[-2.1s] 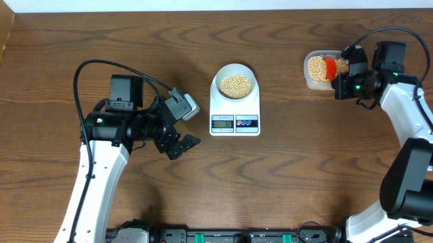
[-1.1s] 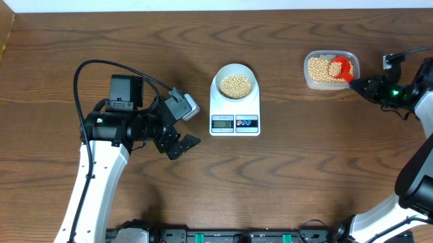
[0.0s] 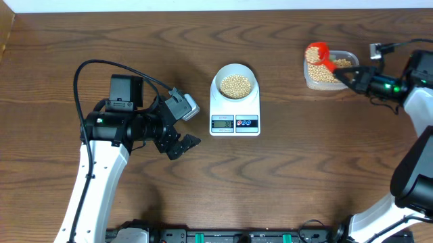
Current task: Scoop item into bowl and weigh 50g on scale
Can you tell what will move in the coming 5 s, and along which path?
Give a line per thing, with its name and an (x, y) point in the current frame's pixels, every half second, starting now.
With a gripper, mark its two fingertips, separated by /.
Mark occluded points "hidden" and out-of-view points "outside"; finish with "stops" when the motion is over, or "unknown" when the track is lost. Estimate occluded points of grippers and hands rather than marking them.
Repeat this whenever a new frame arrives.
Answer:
red measuring scoop: (326, 61) (287, 58) (250, 71) stops
robot's right gripper: (334, 72)/(334, 72) (296, 69)/(296, 69) (263, 80)/(263, 80) (264, 82)/(264, 82) (264, 82)/(264, 82) stops

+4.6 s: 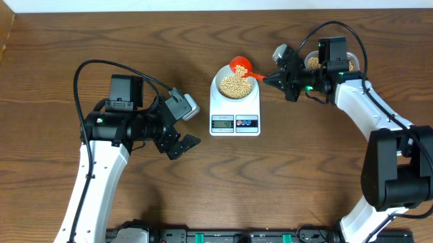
red measuring scoop: (252, 72) (252, 72) (252, 72) (252, 72) (252, 72) (252, 71) (252, 70) (253, 68) (259, 65) (282, 58) (310, 58)
robot's right gripper: (265, 79)/(265, 79) (265, 79)/(265, 79) (265, 79)/(265, 79) (265, 79)/(265, 79) (265, 79)/(265, 79) (265, 78)/(265, 78) (264, 78)/(264, 78) (262, 78)/(262, 78) (271, 74)/(271, 74) (295, 67)/(295, 67) (326, 65)/(326, 65)

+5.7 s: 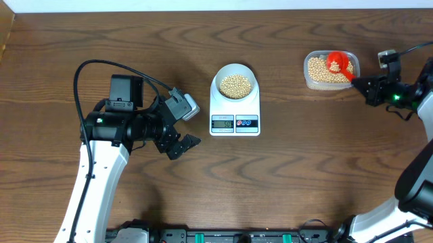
red measuring scoop: (344, 70) (356, 64) (353, 64) (322, 58) (292, 52) (262, 58) (244, 75) (244, 82) (243, 84) (241, 86) (246, 83)
robot's right gripper: (355, 80)/(355, 80) (355, 74)/(355, 74) (357, 74)/(357, 74) (326, 64)/(326, 64) (305, 54)/(305, 54) (269, 69)/(269, 69) (254, 83)/(254, 83) (254, 89)/(254, 89) (254, 91)/(254, 91) (250, 92)/(250, 92) (257, 89)/(257, 89)

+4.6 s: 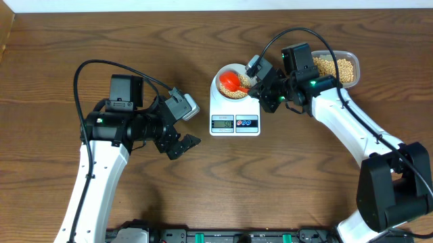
red measuring scoop: (240, 86) (247, 82) (242, 87) (237, 90) (241, 84) (251, 76) (276, 70) (323, 66) (348, 65) (350, 63) (361, 59)
robot's right gripper: (250, 92)/(250, 92) (258, 89)/(258, 89) (251, 93)/(251, 93) (248, 94)/(248, 94) (256, 87)/(256, 87) (263, 82)/(263, 82) (280, 77)/(280, 77) (335, 76)/(335, 76) (354, 78)/(354, 78) (356, 76)/(356, 76) (373, 75)/(373, 75)

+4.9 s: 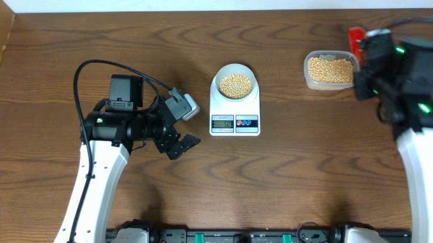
red measuring scoop: (361, 49) (358, 99) (333, 132) (332, 139) (333, 142) stops
robot's right gripper: (364, 67)/(364, 67) (360, 115)/(360, 115) (334, 140)/(335, 141) (329, 146)/(337, 153) (348, 128)/(373, 147) (346, 86)/(373, 84) (347, 93)/(370, 88) (354, 102)/(376, 98) (327, 114)/(357, 109) (317, 123)/(352, 114) (315, 132)/(351, 124)

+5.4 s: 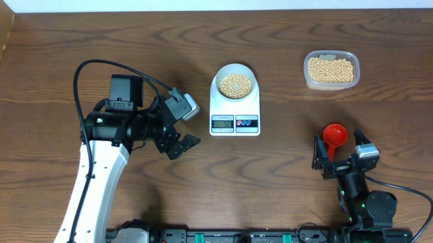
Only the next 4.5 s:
robot's left gripper: (181, 111)/(198, 141) (181, 111)/(198, 141) (181, 111)/(198, 141) (181, 111)/(198, 141) (181, 111)/(198, 141) (181, 111)/(198, 141) (182, 111)/(199, 141) (186, 112)/(206, 138) (166, 130)/(195, 157) (146, 167)/(183, 189)

